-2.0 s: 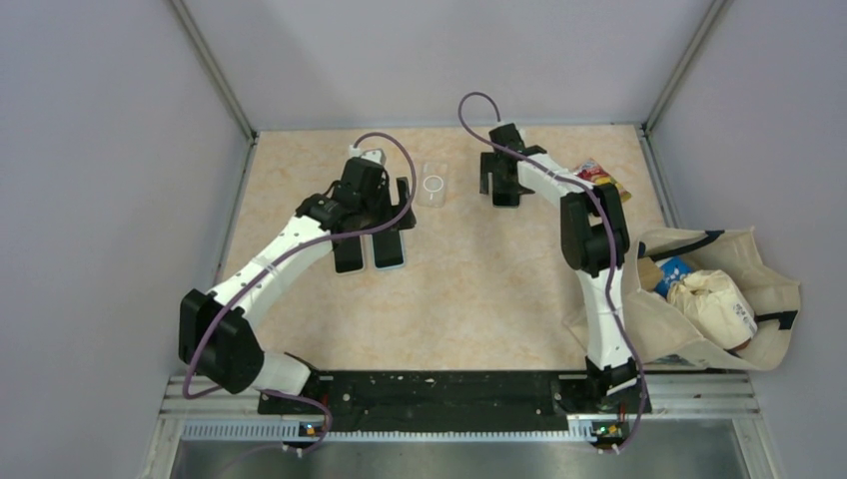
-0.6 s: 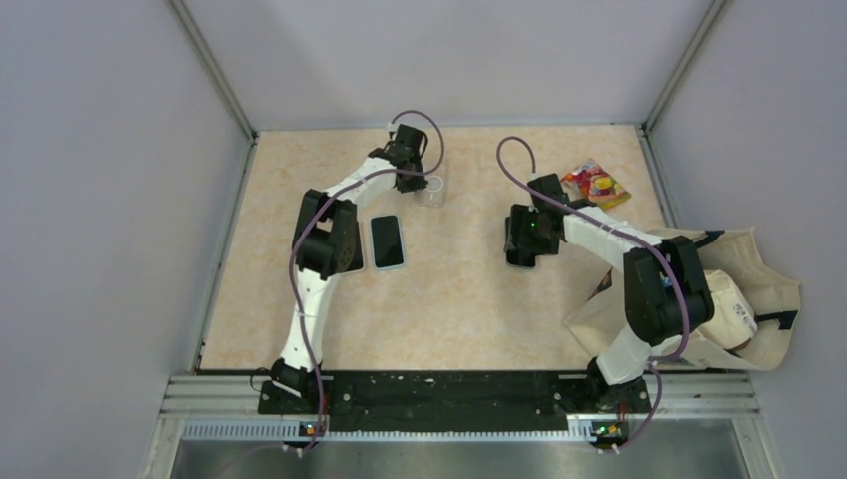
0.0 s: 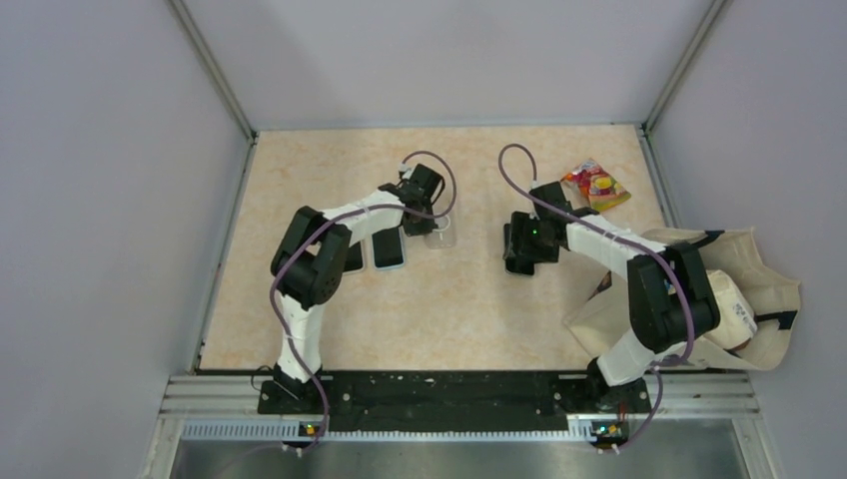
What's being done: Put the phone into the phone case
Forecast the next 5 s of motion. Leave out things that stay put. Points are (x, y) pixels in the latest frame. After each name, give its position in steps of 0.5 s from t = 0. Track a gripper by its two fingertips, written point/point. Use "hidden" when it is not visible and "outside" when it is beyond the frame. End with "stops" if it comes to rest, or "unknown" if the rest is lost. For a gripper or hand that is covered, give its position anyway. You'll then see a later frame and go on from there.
black phone: (521, 249) (516, 262) (503, 266) (476, 275) (461, 287) (460, 290) (459, 291) (458, 290) (458, 292) (459, 297) (459, 299)
clear phone case: (441, 225) (454, 292) (458, 299) stops
robot's left gripper: (426, 234)/(426, 234) (438, 300)/(438, 300) (436, 307)/(448, 305) (406, 295)/(420, 290) (396, 298)/(409, 293) (401, 299)/(412, 294) (425, 284)/(428, 283) (435, 277)/(436, 277) (437, 277)/(437, 277) (440, 278)/(440, 278) (431, 292)/(432, 292)
robot's right gripper: (508, 257)/(532, 260) (500, 270)/(524, 273) (488, 274)/(512, 277) (463, 284)/(488, 284) (448, 298)/(474, 297) (438, 294)/(473, 294) (474, 262)/(497, 266) (475, 255)/(491, 257) (469, 253)/(482, 256) (464, 264)/(475, 266) (469, 261)/(485, 263)

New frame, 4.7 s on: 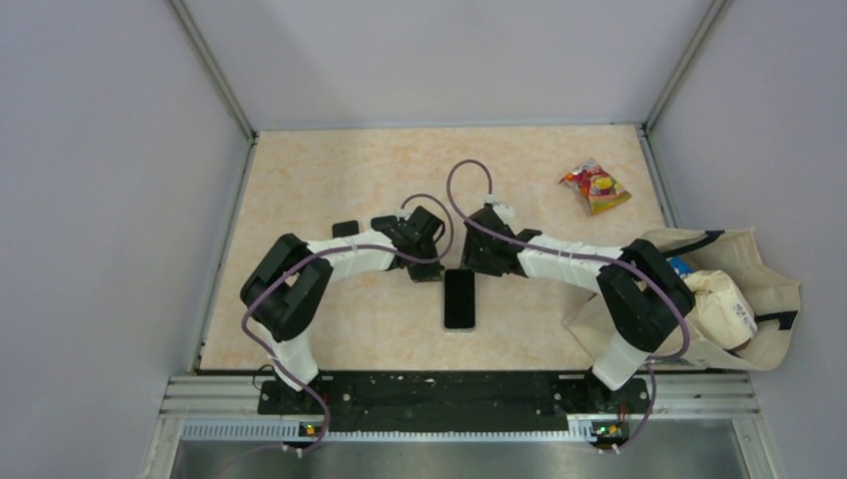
robot's left gripper: (440, 279)/(440, 279) (433, 303)/(434, 303) (438, 308)/(438, 308) (438, 308)/(438, 308) (440, 308)/(440, 308) (440, 307)/(440, 307) (417, 312)/(420, 312) (426, 343)/(429, 343) (440, 343)/(443, 343) (450, 334)/(454, 334) (442, 328)/(445, 327)
robot's right gripper: (463, 264)/(480, 267) (471, 283)/(482, 284) (470, 306)/(476, 306) (472, 317)/(477, 317) (473, 320)/(474, 320) (472, 320)/(475, 320) (463, 256)/(474, 256) (447, 252)/(460, 251) (443, 253)/(456, 251) (455, 265)/(467, 263) (465, 267)/(477, 266)

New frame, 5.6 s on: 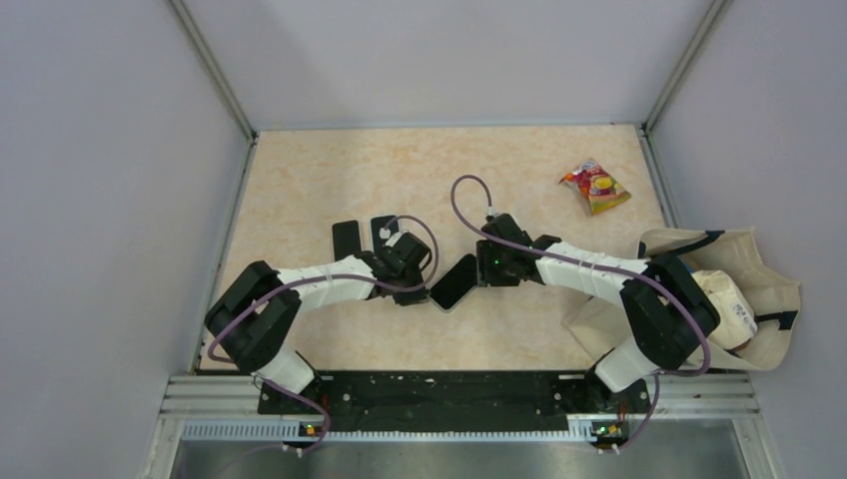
robot's right gripper: (478, 283)/(493, 282) (463, 262)/(489, 258) (453, 267)/(480, 261) (457, 291)/(484, 286) (470, 296)/(498, 294) (471, 298)/(494, 296) (474, 298)/(493, 296) (480, 295)/(486, 295) (481, 296)/(492, 295) (484, 295)/(485, 295) (484, 296)/(484, 296)

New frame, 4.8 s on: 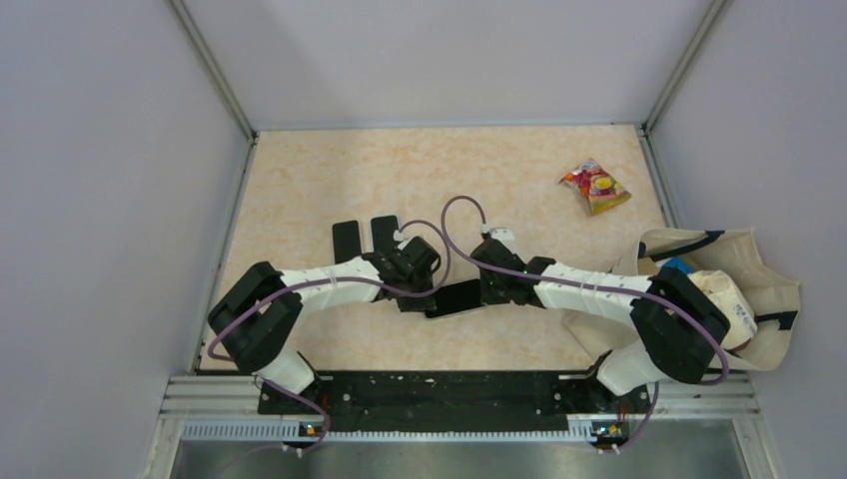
robot's left gripper: (423, 309)/(435, 308) (423, 309)/(435, 307) (426, 297)/(438, 295) (420, 305)/(433, 303) (442, 318)/(449, 317) (425, 296)/(432, 294) (432, 314)/(443, 312) (437, 322)/(448, 320) stops
robot's right gripper: (483, 296)/(484, 296) (478, 295)/(487, 294) (471, 278)/(493, 278) (470, 269)/(491, 269) (474, 276)/(491, 275) (475, 313)/(492, 311) (475, 312)/(487, 311) (478, 322)/(482, 321) stops

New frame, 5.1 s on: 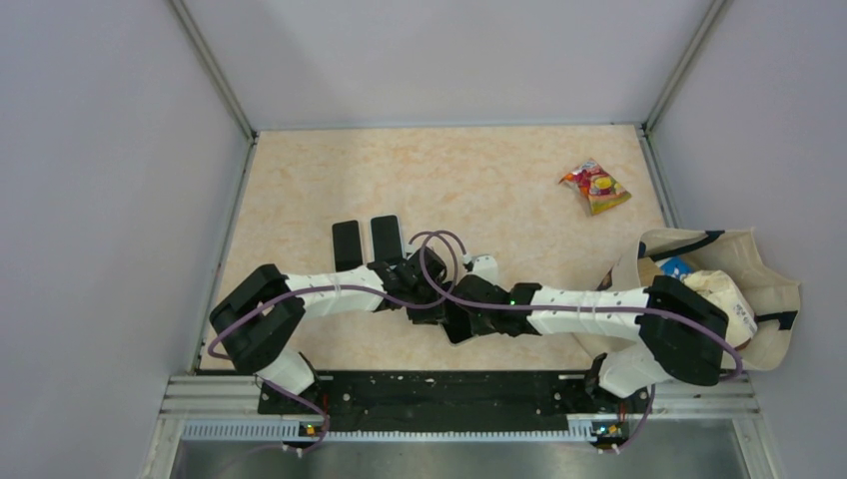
black phone: (453, 312) (453, 312) (453, 312) (453, 312) (453, 312) (454, 312) (459, 310) (464, 308) (467, 306) (469, 307) (473, 310)
clear phone case: (453, 312) (453, 312) (453, 312) (453, 312) (453, 312) (454, 312) (459, 310) (464, 308) (467, 306) (469, 307) (473, 310)
robot's left gripper: (437, 322)/(447, 321) (437, 322)/(447, 320) (434, 317)/(444, 315) (425, 299)/(461, 288) (431, 310)/(467, 299) (436, 316)/(467, 306) (449, 308)/(458, 305) (433, 299)/(464, 289) (403, 283)/(434, 269) (410, 286)/(440, 272) (434, 295)/(458, 283)
robot's right gripper: (476, 323)/(477, 323) (472, 316)/(479, 314) (464, 315)/(472, 313) (480, 280)/(507, 281) (493, 287)/(520, 289) (497, 294)/(524, 297) (486, 323)/(508, 325) (472, 310)/(502, 309) (452, 321)/(487, 313) (453, 322)/(482, 315) (464, 324)/(489, 320)

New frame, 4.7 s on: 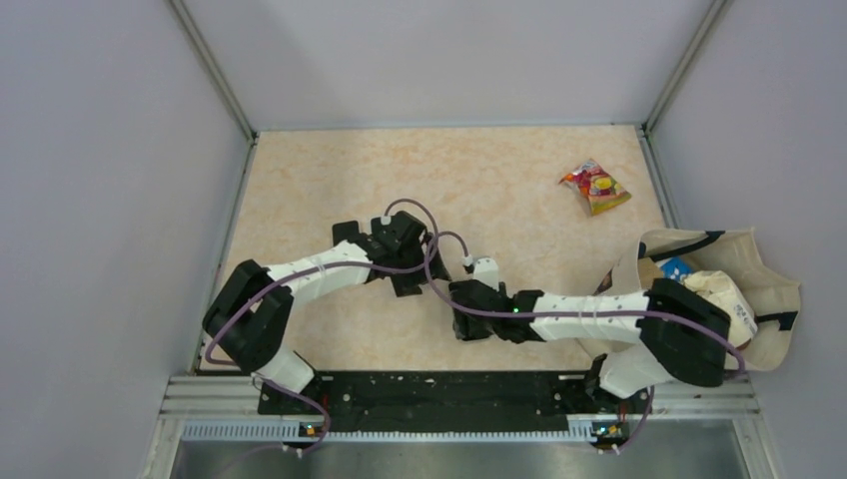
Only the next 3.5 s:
black phone: (470, 308) (475, 311) (475, 311) (470, 304) (444, 267) (428, 245) (425, 241) (423, 238)
clear phone case: (470, 308) (475, 311) (475, 311) (470, 304) (444, 267) (428, 245) (425, 242) (423, 239)
robot's left gripper: (422, 291)/(449, 278) (446, 295)/(463, 286) (460, 288)/(461, 288) (440, 293)/(462, 284) (373, 247)/(397, 231) (353, 256)/(377, 240) (354, 262)/(381, 246) (378, 269)/(411, 255)
robot's right gripper: (458, 323)/(486, 317) (462, 326)/(487, 321) (461, 324)/(486, 322) (460, 321)/(485, 318) (431, 280)/(457, 274) (415, 252)/(441, 246) (408, 249)/(441, 243) (449, 235)/(484, 237)

